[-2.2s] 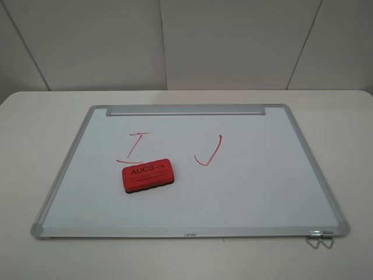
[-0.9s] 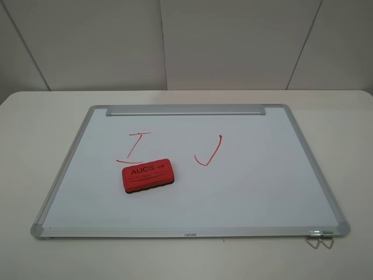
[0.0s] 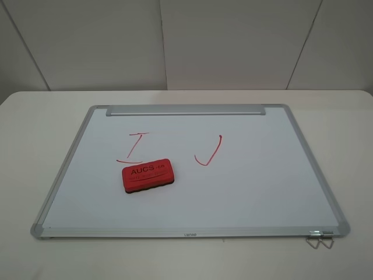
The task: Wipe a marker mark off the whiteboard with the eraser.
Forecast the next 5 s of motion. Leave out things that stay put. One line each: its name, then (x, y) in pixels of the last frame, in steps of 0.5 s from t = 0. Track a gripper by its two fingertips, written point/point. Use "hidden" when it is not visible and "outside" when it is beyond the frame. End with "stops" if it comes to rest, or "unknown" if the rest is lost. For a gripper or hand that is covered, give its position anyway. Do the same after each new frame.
red whiteboard eraser: (148, 176) (148, 176) (148, 176) (148, 176) (148, 176) (148, 176) (148, 176) (148, 176) (148, 176) (149, 176) (137, 163)
black robot gripper: outside (102, 166)/(80, 159) (143, 178)/(134, 163) (148, 181)/(139, 163) (153, 186)/(143, 167) (155, 188)/(145, 168) (157, 190)/(146, 168) (157, 192)/(146, 169) (158, 191)/(147, 169) (159, 190)/(147, 169) (149, 170)/(131, 156)

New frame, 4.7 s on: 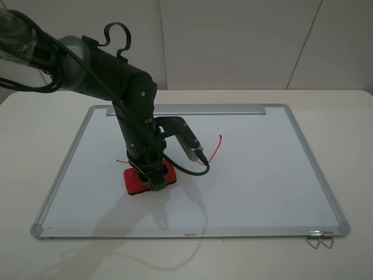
red whiteboard eraser: (150, 177) (127, 152) (106, 138) (104, 149) (123, 148) (142, 147) (151, 145) (111, 145) (117, 145) (151, 152) (156, 158)
black robot gripper: (160, 189)/(147, 169) (141, 155)/(118, 146) (120, 139)/(94, 136) (118, 152)/(92, 148) (136, 151)/(111, 147) (155, 149)/(130, 145) (164, 148)/(139, 143) (125, 147)/(99, 142) (131, 148)/(105, 143) (164, 156)/(140, 148) (169, 162)/(144, 154)

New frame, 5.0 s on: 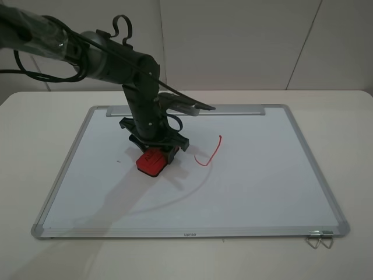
red whiteboard eraser: (158, 157) (130, 159) (105, 169) (86, 175) (83, 175) (80, 175) (80, 176) (81, 179) stops
black robot gripper: (171, 162)/(146, 153) (144, 162)/(118, 155) (120, 171)/(93, 165) (102, 177)/(74, 172) (99, 176)/(70, 173) (96, 176)/(65, 174) (96, 165)/(65, 163) (98, 151)/(65, 148) (94, 129)/(59, 126) (73, 93)/(34, 91) outside

